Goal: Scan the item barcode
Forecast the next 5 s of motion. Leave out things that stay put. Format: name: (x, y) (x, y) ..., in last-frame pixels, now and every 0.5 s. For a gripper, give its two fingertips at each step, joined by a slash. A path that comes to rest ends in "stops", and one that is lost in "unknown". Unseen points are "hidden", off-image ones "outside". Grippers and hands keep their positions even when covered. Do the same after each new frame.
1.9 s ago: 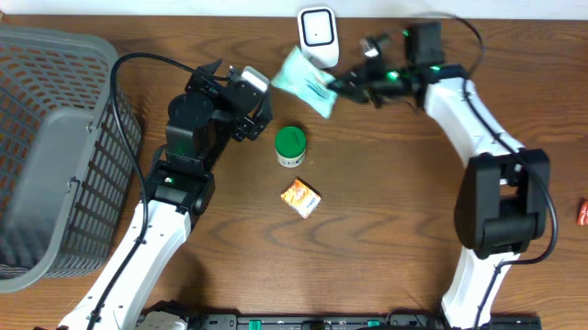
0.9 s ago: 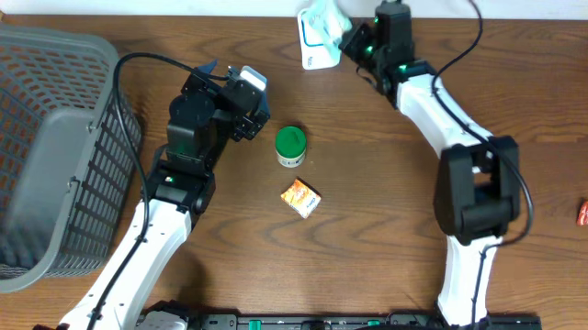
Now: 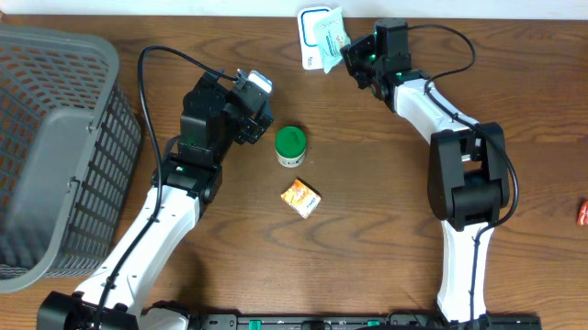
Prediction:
light teal wipes pack: (331, 39) (313, 37) (315, 56) (318, 55) (324, 42) (329, 43) (363, 66) (476, 122) (567, 171) stops
robot's left gripper: (226, 67)/(266, 98) (226, 67)/(266, 98) (226, 63)/(266, 95) (226, 62)/(266, 94) (226, 63)/(266, 95) (226, 67)/(265, 99) (226, 66)/(265, 98) (226, 63)/(266, 95) (227, 69)/(265, 101) (206, 51)/(251, 78) (131, 50)/(198, 65)
robot's right gripper: (343, 50)/(343, 50) (329, 49)/(329, 49) (332, 68)/(332, 68) (338, 75)/(338, 75) (342, 55)/(342, 55) (340, 55)/(340, 55) (355, 71)/(355, 71) (511, 130)/(511, 130) (586, 178)/outside (563, 129)/(586, 171) (350, 93)/(388, 116)

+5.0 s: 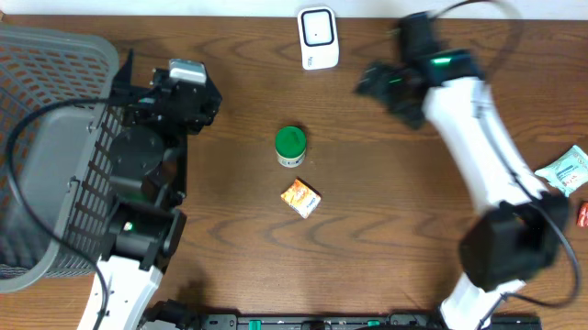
white jar with green lid: (290, 147) (290, 147) (290, 147) (289, 148) (287, 149) (295, 154) (309, 153) (322, 151) (319, 152) (316, 159) (306, 160)
robot's left gripper: (131, 50)/(198, 65) (126, 54)/(189, 74) (123, 60)/(186, 80) (125, 61)/(187, 82) (123, 65)/(186, 85) (120, 72)/(183, 92) (121, 73)/(184, 93) (120, 71)/(183, 91) (120, 71)/(183, 91) (122, 73)/(184, 94) (128, 75)/(188, 98)
robot's right gripper: (350, 93)/(388, 116) (278, 120)/(317, 139) (270, 126)/(308, 140) (265, 137)/(303, 148) (273, 150)/(300, 154) (282, 155)/(307, 157) (297, 157)/(325, 156) (307, 151)/(337, 149) (300, 157)/(329, 154) (299, 159)/(327, 156) (285, 157)/(310, 160)

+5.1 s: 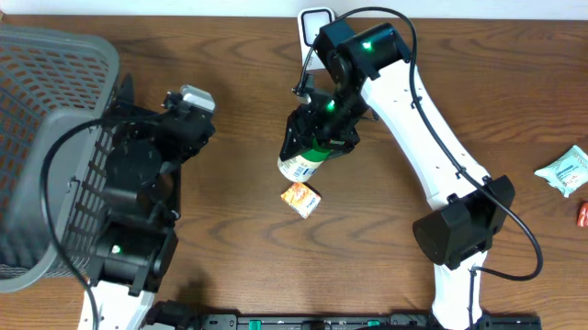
light teal wipes pack: (564, 171) (564, 171) (564, 171) (564, 171) (564, 171) (564, 171) (564, 171) (564, 171) (564, 171) (567, 176) (571, 184)
white jar with green lid: (304, 159) (310, 64) hidden hidden hidden (317, 7) (344, 16) (478, 7) hidden (561, 137) (563, 151)
robot's left gripper: (132, 74)/(190, 98) (162, 70)/(213, 100) (163, 70)/(214, 100) (165, 73)/(214, 103) (165, 73)/(214, 103) (165, 73)/(214, 103) (174, 71)/(222, 103) (176, 70)/(224, 103) (187, 73)/(231, 107) (192, 75)/(233, 109) (192, 75)/(233, 109)
robot's right gripper: (286, 156)/(311, 159) (295, 59)/(320, 59) outside (303, 12)/(328, 9) (306, 6)/(332, 3) (310, 8)/(333, 4) (341, 13)/(357, 9) (477, 10)/(496, 2) (530, 90)/(559, 96) (558, 140)/(577, 160) (548, 138)/(580, 171)

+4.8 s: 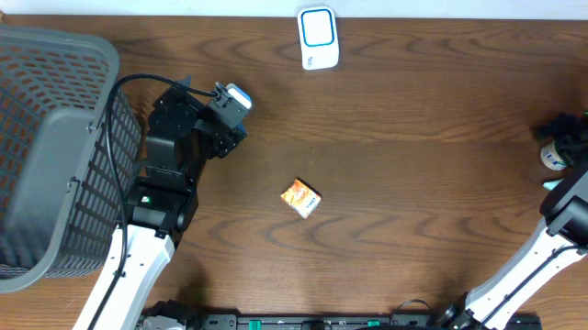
small orange and white packet: (300, 198) (300, 198) (300, 198) (300, 198) (300, 199) (302, 200) (309, 201) (317, 202) (326, 205) (332, 211) (327, 213)
robot's left gripper: (192, 75)/(233, 109) (191, 71)/(233, 105) (153, 57)/(212, 85) (25, 92)/(110, 69) (24, 94)/(107, 69) (26, 95)/(109, 70) (27, 95)/(109, 71) (29, 95)/(111, 72) (33, 93)/(114, 71) (70, 78)/(148, 69) (88, 70)/(162, 67)
robot's right gripper: (547, 139)/(576, 171) (580, 78)/outside (395, 83)/(430, 113) (288, 156)/(326, 176) (283, 194)/(317, 215) (286, 202)/(313, 220) (296, 198)/(333, 210) (304, 197)/(330, 204) (321, 192)/(346, 195) (315, 215)/(340, 216) (309, 221)/(335, 225)

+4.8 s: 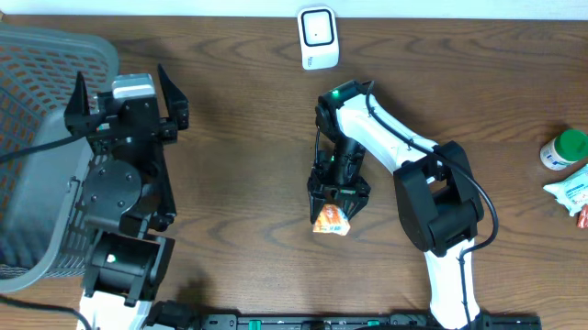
small orange and white packet: (332, 219) (320, 203) (311, 191) hidden hidden hidden hidden hidden hidden hidden (527, 138)
robot's left gripper: (80, 73)/(156, 68) (93, 68)/(166, 66) (94, 68)/(167, 66) (98, 67)/(170, 66) (102, 66)/(172, 65) (102, 65)/(172, 64) (109, 62)/(177, 62) (110, 62)/(178, 62) (109, 58)/(178, 59) (104, 53)/(175, 51) (107, 53)/(177, 53)
robot's right gripper: (314, 222)/(340, 224) (307, 221)/(333, 225) (299, 175)/(321, 176) (312, 84)/(332, 86) (317, 45)/(338, 45) (310, 20)/(327, 21) (314, 4)/(329, 6) (316, 23)/(329, 25) (328, 33)/(342, 33) (502, 51)/(518, 56) (531, 128)/(547, 139)

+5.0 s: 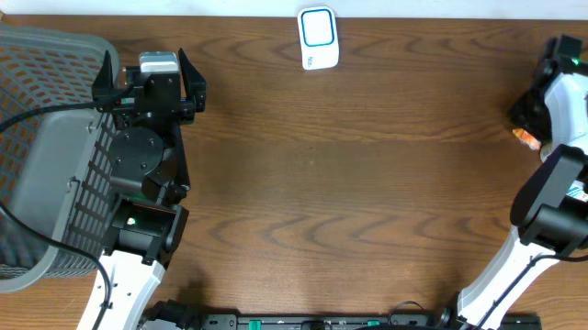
small orange and white packet: (527, 137) (520, 157) (513, 178) stops
robot's left gripper: (107, 52)/(177, 52) (103, 54)/(175, 54) outside/(98, 97) outside/(69, 162) (50, 176)/(132, 175) (107, 253)/(155, 279) (107, 273)/(152, 303) stops
robot's right gripper: (530, 127)/(545, 137) (554, 116)/outside (581, 54)/outside outside outside outside outside (468, 221)/(554, 194) (425, 191)/(486, 171) (416, 184)/(466, 178) (414, 188)/(462, 184)

